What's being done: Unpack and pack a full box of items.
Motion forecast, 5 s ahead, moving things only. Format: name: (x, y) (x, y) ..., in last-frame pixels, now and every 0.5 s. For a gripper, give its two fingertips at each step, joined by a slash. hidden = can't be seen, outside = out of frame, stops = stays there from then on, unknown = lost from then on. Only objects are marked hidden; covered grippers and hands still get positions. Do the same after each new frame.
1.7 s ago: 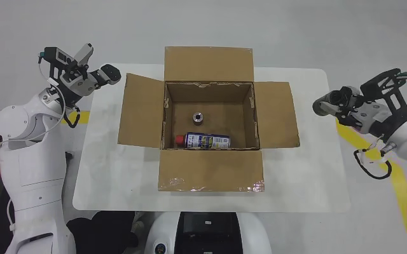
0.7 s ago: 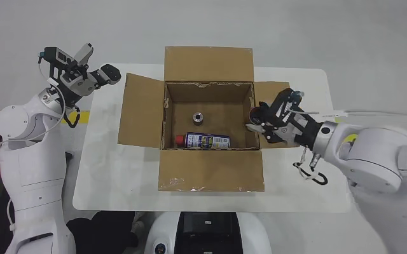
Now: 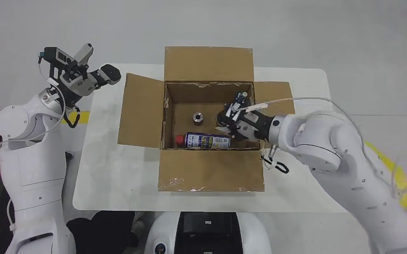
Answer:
black cylindrical socket: (225, 119) (220, 112) (218, 109) (218, 112) stops
robot's right gripper: (216, 129)/(225, 110) (210, 115)/(220, 100) (209, 114)/(219, 100) (209, 115)/(220, 103) (207, 121)/(224, 103) (201, 125)/(223, 99) (202, 138)/(224, 106) (223, 141)/(242, 110) (259, 122)/(276, 107) (286, 110)/(295, 111) (292, 106)/(294, 116)

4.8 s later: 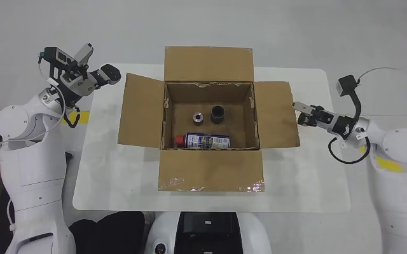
robot's right gripper: (294, 104)/(297, 113) (288, 111)/(289, 120) (292, 112)/(286, 116) (269, 122)/(267, 110) (239, 135)/(246, 116) (218, 147)/(229, 125) (208, 153)/(221, 132) (207, 152)/(220, 133) (236, 131)/(245, 116) (296, 113)/(301, 112) (320, 110)/(323, 113)

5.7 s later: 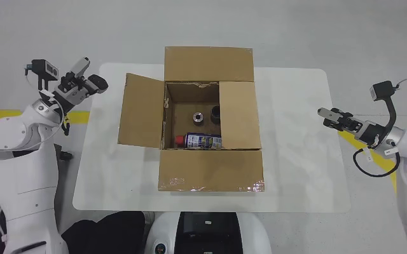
robot's left gripper: (104, 80)/(86, 59) (136, 90)/(129, 73) (155, 84)/(145, 68) (179, 85)/(174, 69) (187, 91)/(188, 75) (187, 96)/(193, 82) (181, 84)/(183, 70) (159, 60)/(156, 41) (153, 61)/(155, 39) (169, 62)/(172, 40) (173, 58)/(167, 34)

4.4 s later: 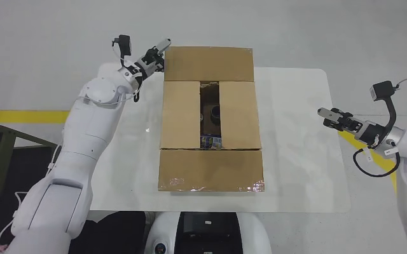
brown cardboard box: (210, 117) (210, 123) (211, 128) (211, 129) (211, 130) (211, 130) (211, 130) (211, 130) (211, 130) (210, 129) (208, 125)
robot's left gripper: (165, 62)/(169, 40) (173, 58)/(170, 36) (172, 70)/(161, 43) (170, 88)/(163, 62) (171, 91)/(166, 68) stops
robot's right gripper: (320, 110)/(323, 113) (320, 110)/(323, 113) (320, 110)/(323, 113) (320, 110)/(323, 113) (320, 110)/(323, 113) (320, 110)/(323, 113) (313, 118)/(317, 118) (277, 159)/(280, 154) (267, 159)/(271, 160) (256, 165)/(255, 166) (263, 165)/(253, 165)

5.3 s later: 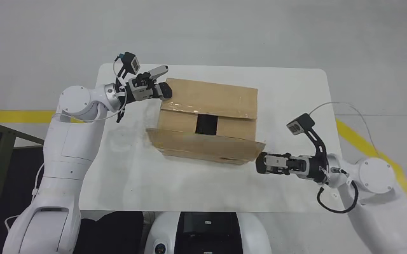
robot's left gripper: (171, 91)/(166, 68) (171, 91)/(166, 68) (171, 91)/(166, 68) (170, 91)/(165, 67) (153, 80)/(138, 56) (146, 81)/(128, 57) (146, 81)/(128, 57) (137, 86)/(115, 63) (97, 102)/(79, 82) (74, 113)/(70, 92) (73, 113)/(70, 92)
robot's right gripper: (267, 160)/(253, 161) (260, 141)/(247, 146) (263, 120)/(247, 129) (258, 109)/(245, 124) (260, 107)/(245, 126) (262, 104)/(247, 125) stops

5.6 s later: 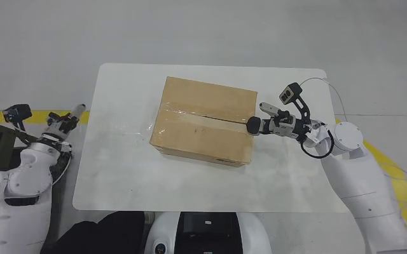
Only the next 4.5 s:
robot's left gripper: (57, 116)/(84, 105) (72, 116)/(107, 116) (72, 116)/(107, 116) (76, 122)/(117, 127) (85, 129)/(122, 129) (95, 129)/(124, 128) (97, 130)/(124, 129) (104, 129)/(122, 129) stops

